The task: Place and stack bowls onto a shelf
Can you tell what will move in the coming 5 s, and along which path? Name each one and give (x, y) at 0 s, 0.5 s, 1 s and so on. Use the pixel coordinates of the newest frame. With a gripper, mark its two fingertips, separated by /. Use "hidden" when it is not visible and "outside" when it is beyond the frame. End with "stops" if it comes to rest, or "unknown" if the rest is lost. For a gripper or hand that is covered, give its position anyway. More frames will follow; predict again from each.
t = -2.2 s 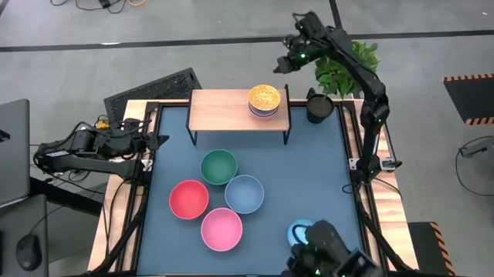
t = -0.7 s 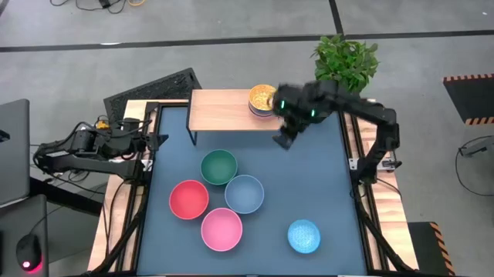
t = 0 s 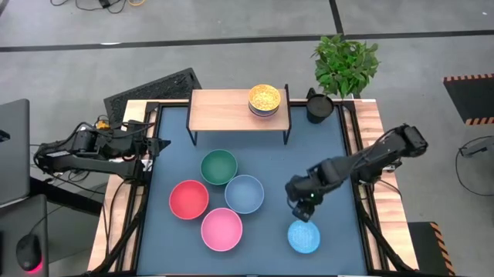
light blue patterned bowl: (303, 236) (303, 236) (303, 235) (298, 228) (283, 177) (269, 118) (265, 98) stops
robot's right gripper: (303, 212)/(308, 204) (306, 225)/(311, 218) (308, 226)/(312, 219) (307, 220)/(307, 219) (293, 178)/(294, 178) (275, 103)/(276, 103) (274, 90)/(274, 90) (281, 85)/(281, 85) (279, 90)/(279, 90) stops

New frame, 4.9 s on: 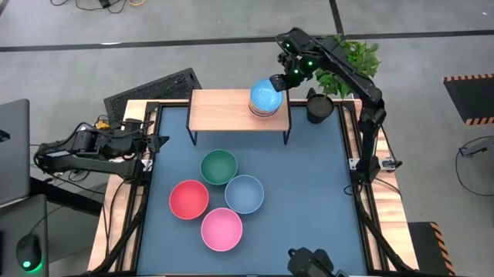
robot's left gripper: (161, 136)/(170, 138) (161, 136)/(170, 138) (162, 137)/(170, 139) (161, 136)/(170, 138) (161, 136)/(170, 138) (162, 137)/(170, 138) (176, 140)/(182, 144) (194, 162)/(203, 168) (186, 143)/(194, 147) (172, 141)/(179, 145) (165, 141)/(172, 146)
robot's right gripper: (276, 90)/(278, 89) (274, 86)/(279, 84) (275, 78)/(279, 76) (280, 93)/(284, 91) (276, 93)/(280, 91) (274, 88)/(279, 85) (274, 72)/(280, 69) (280, 83)/(285, 78) (240, 152)/(244, 145) (230, 164)/(235, 158) (224, 160)/(230, 155)

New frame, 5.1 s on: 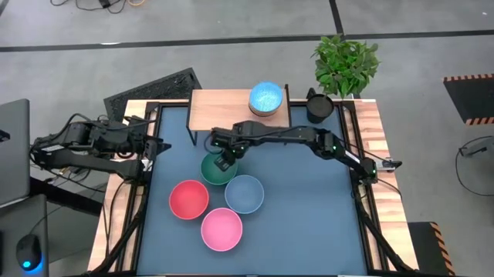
green bowl: (219, 167) (216, 168) (213, 171) (214, 176) (212, 143) (211, 110) (215, 84) (221, 83) (223, 93) (223, 100) (223, 100)
robot's right gripper: (228, 160)/(233, 155) (232, 170)/(235, 167) (227, 170)/(231, 166) (227, 166)/(227, 166) (223, 148)/(223, 148) (224, 101)/(224, 101) (230, 73)/(230, 73) (237, 71)/(237, 71) (233, 84)/(233, 84) (237, 88)/(237, 88) (233, 89)/(234, 86)

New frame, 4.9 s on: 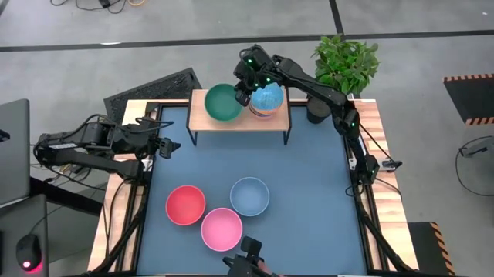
plain gray-blue bowl: (249, 196) (249, 196) (249, 196) (249, 196) (248, 196) (244, 196) (224, 146) (213, 96) (221, 78) (225, 88) (222, 94)
pink bowl: (222, 229) (222, 229) (222, 229) (222, 229) (220, 231) (210, 242) (213, 231) (209, 232) (202, 238) stops
robot's left gripper: (171, 142)/(180, 145) (171, 141)/(180, 145) (172, 147)/(178, 156) (170, 147)/(176, 158) (166, 149)/(172, 160) (166, 148)/(172, 159) (165, 147)/(172, 159) (165, 146)/(173, 156) stops
robot's right gripper: (234, 90)/(235, 87) (231, 79)/(235, 72) (243, 128)/(245, 120) (242, 181)/(241, 173) (242, 187)/(241, 179) (245, 181)/(245, 181) (234, 145)/(235, 145) (226, 68)/(226, 68) (231, 73)/(232, 73) (236, 81)/(237, 81) (230, 78)/(234, 76)

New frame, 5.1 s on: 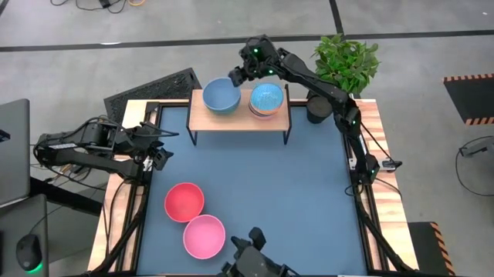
red bowl: (184, 202) (184, 202) (184, 202) (184, 202) (180, 200) (184, 182) (188, 147) (192, 112) (195, 95) (197, 91) (197, 91)
robot's left gripper: (165, 145)/(173, 154) (165, 145)/(173, 155) (163, 171)/(169, 182) (166, 183)/(173, 193) (168, 188)/(170, 190) (170, 172)/(170, 172) (172, 130)/(172, 130) (173, 98)/(173, 98) (175, 91)/(175, 91) (175, 87)/(175, 87) (176, 86)/(176, 86)
robot's right gripper: (229, 76)/(233, 73) (225, 79)/(229, 75) (218, 127)/(221, 120) (223, 130)/(226, 122) (227, 132)/(230, 125) (228, 130)/(232, 124) (215, 111)/(221, 103) (216, 101)/(222, 93) (216, 91)/(223, 83) (212, 96)/(220, 88) (215, 89)/(221, 82)

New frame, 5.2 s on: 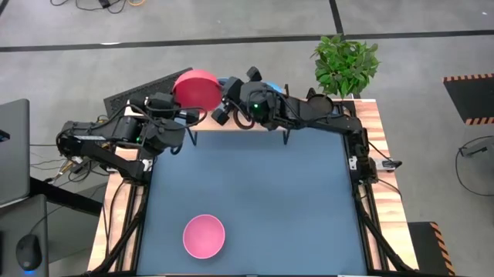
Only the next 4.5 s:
red bowl: (198, 91) (198, 98) (204, 95) (214, 85) (219, 83) (223, 84) (223, 87) (224, 91) stops
robot's left gripper: (176, 86)/(176, 86) (178, 87)/(186, 90) (161, 76)/(176, 83) (156, 73)/(170, 80) (158, 78)/(172, 85) (158, 82)/(171, 88) (159, 83)/(172, 89) (160, 85)/(173, 92) (160, 88)/(172, 95) (161, 91)/(174, 98)
robot's right gripper: (216, 87)/(218, 85) (215, 91)/(216, 90) (219, 74)/(219, 74) (233, 62)/(234, 62) (238, 68)/(239, 68) (235, 80)/(235, 80) (235, 80)/(238, 79) (232, 67)/(237, 64) (229, 74)/(232, 71) (234, 78)/(237, 75)

